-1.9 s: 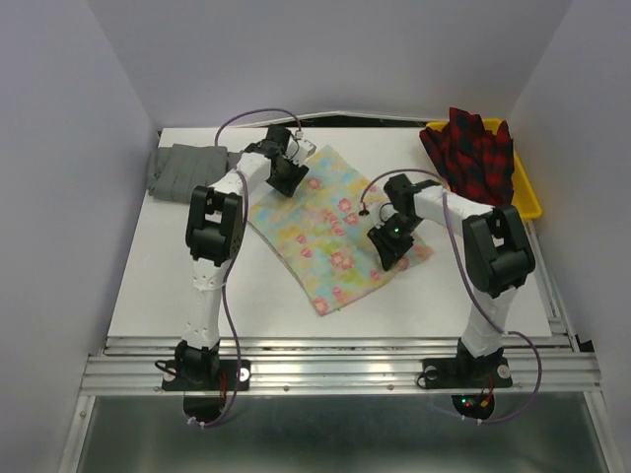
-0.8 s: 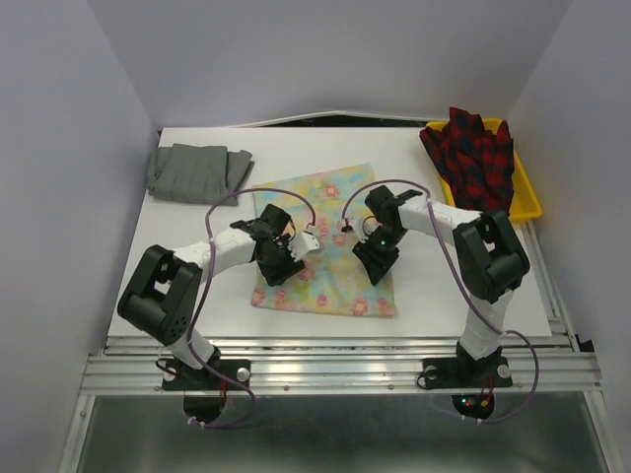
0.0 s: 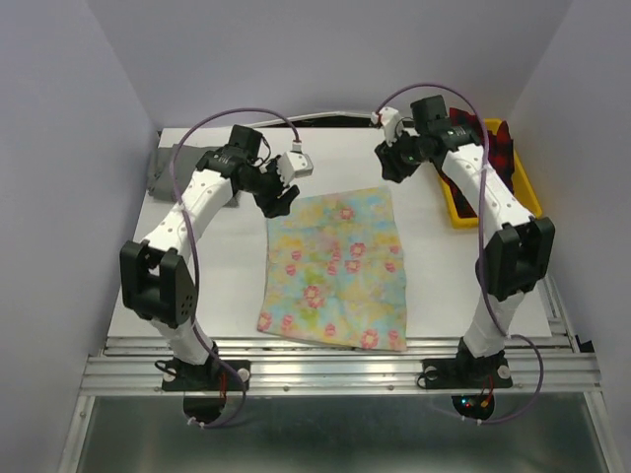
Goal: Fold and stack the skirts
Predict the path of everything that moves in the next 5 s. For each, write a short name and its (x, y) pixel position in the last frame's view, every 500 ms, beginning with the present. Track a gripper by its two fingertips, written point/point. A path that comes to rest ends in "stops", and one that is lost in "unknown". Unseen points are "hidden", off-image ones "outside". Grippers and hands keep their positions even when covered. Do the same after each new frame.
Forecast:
pastel floral skirt: (335, 272) (335, 272) (335, 272) (335, 271) (338, 270) (343, 252) (336, 242) (326, 234) (318, 229) stops
robot's left gripper: (284, 196)/(291, 214) (276, 187)/(286, 199) (272, 192)/(283, 202) (270, 197)/(280, 206) (272, 202)/(274, 205) (274, 194)/(274, 194) (266, 154)/(266, 154) (256, 198)/(256, 198) (251, 228)/(251, 228) (249, 222)/(252, 232) (251, 241)/(254, 252)
robot's right gripper: (380, 178)/(389, 168) (380, 172)/(390, 161) (376, 193)/(383, 183) (379, 191)/(381, 188) (381, 188)/(381, 188) (383, 170)/(383, 170) (387, 139)/(388, 139) (387, 171)/(387, 171) (380, 218)/(380, 218) (378, 223)/(385, 211) (377, 222)/(384, 210)

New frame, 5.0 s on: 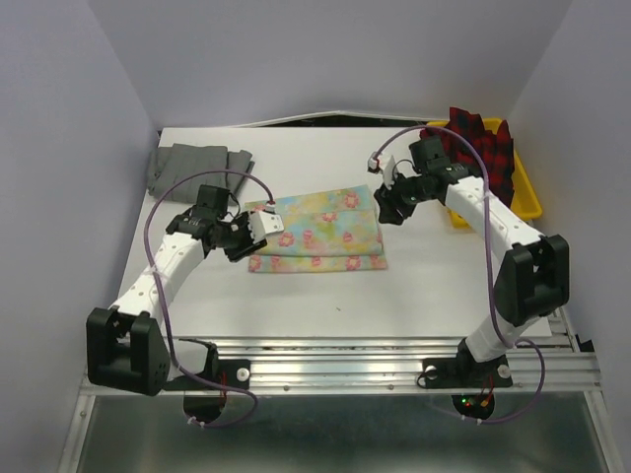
pastel floral skirt: (315, 233) (315, 233) (315, 233) (315, 233) (316, 233) (317, 236) (319, 243) (319, 231) (319, 222) stops
robot's left gripper: (251, 241)/(254, 252) (245, 240)/(252, 248) (233, 241)/(244, 245) (239, 244)/(250, 246) (250, 238)/(250, 238) (251, 243)/(251, 243) (255, 264)/(255, 264) (255, 236)/(260, 243) (284, 242)/(290, 252) (317, 228)/(322, 236) (325, 232)/(330, 239)
robot's right gripper: (377, 222)/(384, 210) (373, 240)/(383, 235) (372, 241)/(385, 239) (373, 244)/(380, 243) (377, 236)/(377, 236) (384, 239)/(384, 239) (389, 263)/(391, 262) (388, 242)/(390, 241) (368, 190)/(383, 183) (371, 223)/(383, 225) (355, 231)/(362, 236)

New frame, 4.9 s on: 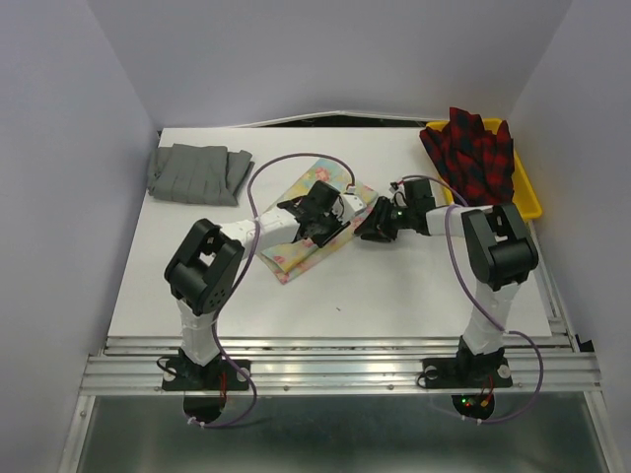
pastel floral skirt: (318, 220) (317, 219) (317, 219) (316, 219) (314, 220) (314, 221) (315, 217) (313, 210) (314, 207) (317, 208) (321, 210)
robot's left gripper: (324, 232)/(330, 240) (328, 232)/(333, 239) (329, 237)/(329, 237) (337, 230)/(337, 230) (332, 248)/(332, 248) (332, 250)/(332, 251) (334, 250)/(338, 256) (275, 198)/(282, 203) (279, 237)/(281, 238) (295, 243)/(296, 244) (298, 244)/(299, 245)
robot's right gripper: (356, 232)/(362, 237) (354, 231)/(355, 232) (354, 229)/(354, 229) (354, 229)/(354, 229) (356, 229)/(356, 229) (357, 223)/(369, 230) (361, 222)/(361, 222) (357, 193)/(357, 193) (349, 195)/(366, 193) (341, 234)/(353, 239) (343, 246)/(354, 252)

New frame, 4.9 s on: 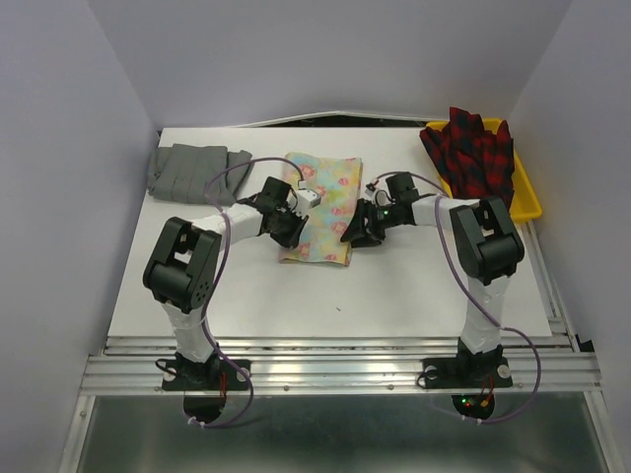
pastel floral skirt: (319, 209) (325, 211) (329, 213) (329, 213) (327, 212) (327, 213) (322, 234) (320, 245) (323, 245) (325, 247) (321, 254)
robot's left gripper: (297, 244)/(298, 245) (298, 245)/(300, 246) (292, 245)/(303, 256) (302, 251)/(308, 273) (311, 252)/(316, 271) (308, 258)/(308, 259) (302, 283)/(302, 284) (300, 293)/(300, 294) (306, 284)/(306, 285) (314, 250)/(314, 250) (318, 239)/(317, 240)
robot's right gripper: (342, 242)/(352, 247) (337, 250)/(348, 255) (343, 260)/(343, 260) (337, 258)/(337, 259) (337, 253)/(338, 253) (338, 252)/(344, 262) (353, 187)/(368, 186) (344, 192)/(355, 187) (346, 217)/(348, 214) (343, 223)/(344, 220) (334, 238)/(335, 236)

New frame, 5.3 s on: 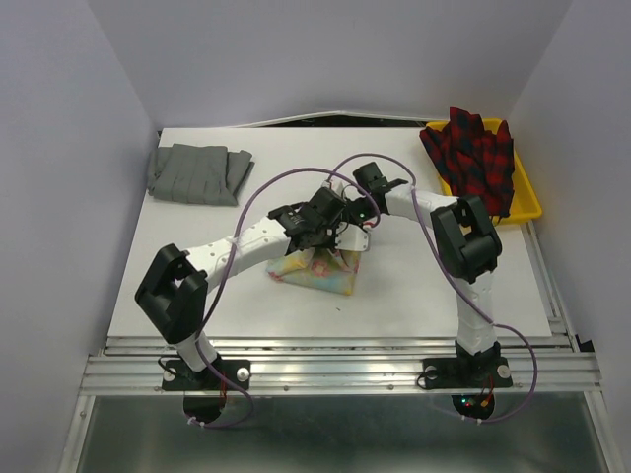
robot's left gripper: (317, 230)/(317, 231) (319, 223)/(317, 244) (291, 252)/(295, 271) (301, 265)/(305, 279) (297, 266)/(297, 266) (289, 255)/(289, 255) (285, 249)/(285, 249) (285, 243)/(285, 243) (290, 236)/(290, 236) stops
robot's right gripper: (333, 244)/(334, 241) (333, 245)/(334, 243) (333, 245)/(335, 243) (333, 245)/(335, 243) (334, 245)/(335, 242) (334, 245)/(335, 243) (334, 245)/(335, 243) (334, 245)/(335, 243) (351, 236)/(354, 231) (346, 213)/(352, 209) (337, 263)/(341, 262)

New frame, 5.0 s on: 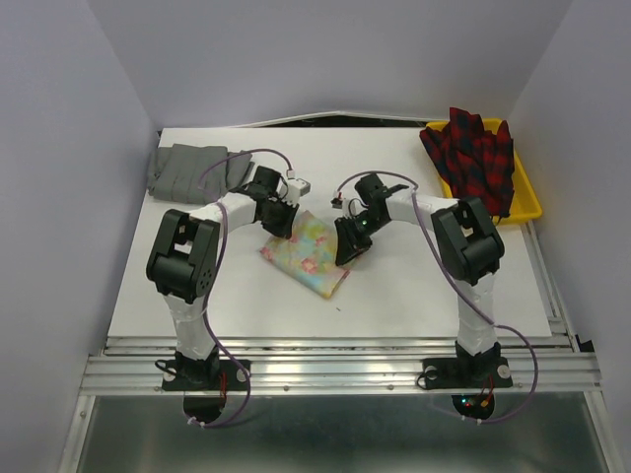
pastel floral skirt: (313, 254) (322, 239) (325, 238) (326, 238) (326, 237) (325, 237) (324, 235) (319, 229) (303, 206) (269, 174) (251, 163)
robot's left gripper: (290, 235)/(291, 236) (262, 215)/(281, 224) (233, 209)/(260, 214) (224, 218)/(252, 214) (240, 233)/(264, 229) (262, 251)/(283, 245) (285, 244)/(301, 237) (296, 239)/(302, 236) (279, 207)/(279, 207) (246, 169)/(247, 169) (228, 160)/(229, 160)
robot's right gripper: (337, 263)/(341, 262) (349, 234)/(354, 231) (306, 203)/(314, 197) (280, 234)/(292, 225) (287, 231)/(287, 230) (282, 231)/(283, 231) (281, 222)/(281, 222) (281, 215)/(281, 214) (307, 170)/(335, 165) (345, 179)/(375, 172) (347, 185)/(377, 177)

